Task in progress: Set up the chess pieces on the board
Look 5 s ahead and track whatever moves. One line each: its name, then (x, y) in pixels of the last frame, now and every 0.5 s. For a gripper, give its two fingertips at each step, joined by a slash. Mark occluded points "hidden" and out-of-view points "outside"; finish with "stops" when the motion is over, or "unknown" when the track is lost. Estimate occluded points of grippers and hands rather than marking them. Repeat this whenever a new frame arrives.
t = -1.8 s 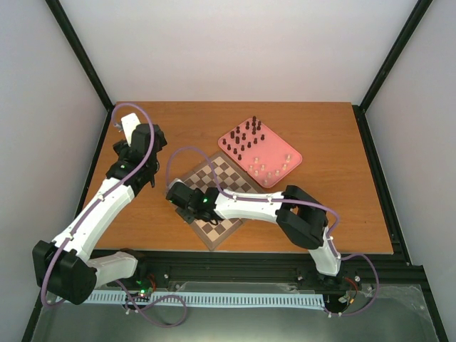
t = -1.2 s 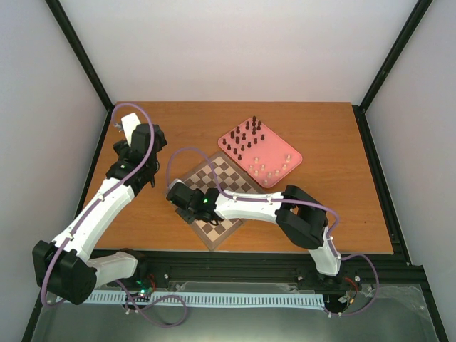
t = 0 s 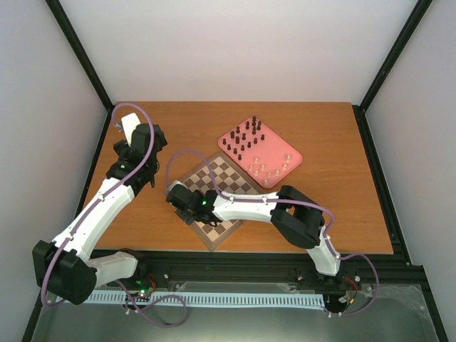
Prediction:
robot's right gripper: (184, 207)/(189, 202) (184, 206)/(191, 199) (188, 205)/(195, 196) (193, 214)/(200, 206) (192, 216)/(197, 209) (192, 215)/(197, 209) (194, 214)/(197, 211) (193, 213)/(195, 210) (193, 213)/(197, 208) (192, 217)/(200, 208) (194, 207)/(210, 190)

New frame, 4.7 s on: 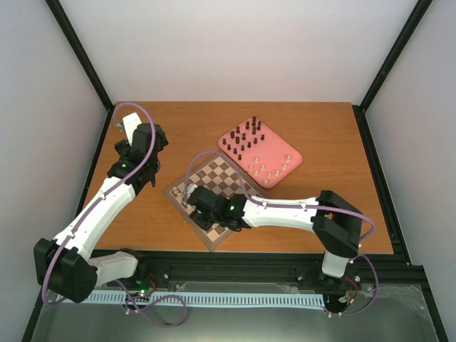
robot's right gripper: (193, 215)/(203, 203) (217, 178)/(240, 165) (284, 149)/(303, 149) (285, 156)/(298, 156) (285, 157)/(293, 157) (288, 154)/(290, 154) (272, 142)/(274, 142) (221, 189)/(223, 188) (207, 214)/(208, 213) (204, 221)/(206, 220) (203, 222)/(205, 221)

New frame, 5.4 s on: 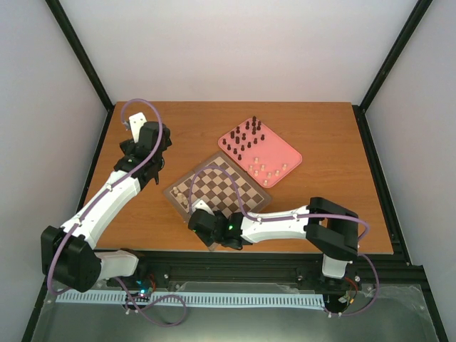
robot's right gripper: (203, 223)/(205, 222) (202, 224)/(204, 222) (200, 226)/(205, 221) (204, 221)/(215, 212) (255, 162)/(283, 159) (287, 157)/(303, 158) (280, 159)/(294, 159) (279, 161)/(290, 162) (280, 163)/(288, 163) (282, 164)/(285, 164) (278, 156)/(280, 156)

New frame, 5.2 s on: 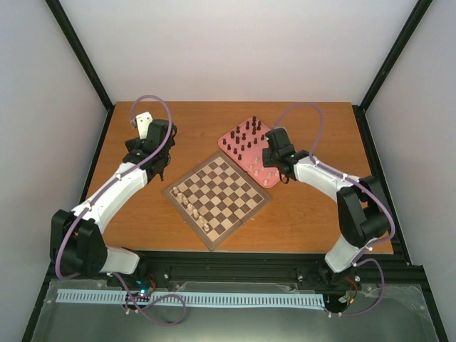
robot's left gripper: (133, 141)/(160, 131) (133, 141)/(160, 131) (132, 138)/(159, 128) (131, 138)/(158, 126) (130, 129)/(157, 117) (134, 127)/(163, 118) (131, 129)/(161, 121) (127, 137)/(158, 129) (126, 139)/(157, 131) stops
robot's right gripper: (271, 154)/(274, 153) (218, 174)/(220, 173) (200, 170)/(202, 169) (200, 175)/(202, 174) (198, 172)/(200, 170) (187, 166)/(189, 165) (184, 177)/(186, 176) (181, 183)/(183, 182) (179, 185)/(181, 184) stops

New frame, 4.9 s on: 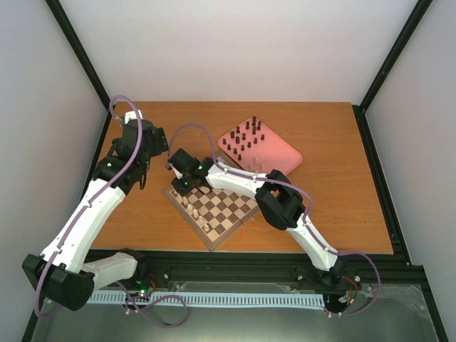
robot's left gripper: (128, 139)/(159, 132) (129, 137)/(159, 130) (130, 130)/(161, 124) (136, 127)/(166, 122) (142, 132)/(172, 128) (144, 135)/(174, 132) (145, 137)/(175, 134) (144, 138)/(174, 136) stops
robot's right gripper: (177, 188)/(182, 184) (175, 181)/(182, 175) (186, 158)/(201, 150) (236, 152)/(262, 145) (268, 167)/(284, 166) (275, 171)/(286, 171) (274, 173)/(284, 173) (275, 171)/(280, 171) (277, 171)/(279, 171) (260, 150)/(262, 150) (206, 176)/(208, 176)

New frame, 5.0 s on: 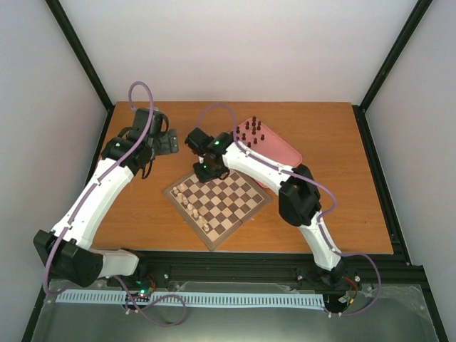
robot's left gripper: (143, 141)/(173, 138) (124, 135)/(156, 129) (111, 128)/(145, 119) stops
robot's right gripper: (205, 178)/(207, 177) (195, 185)/(197, 185) (188, 185)/(190, 184) (186, 188)/(188, 188) (185, 190)/(187, 189) (185, 190)/(188, 189) (184, 189)/(188, 187) (183, 187)/(187, 186) (182, 188)/(187, 186) (182, 189)/(187, 186) (179, 184)/(191, 178)

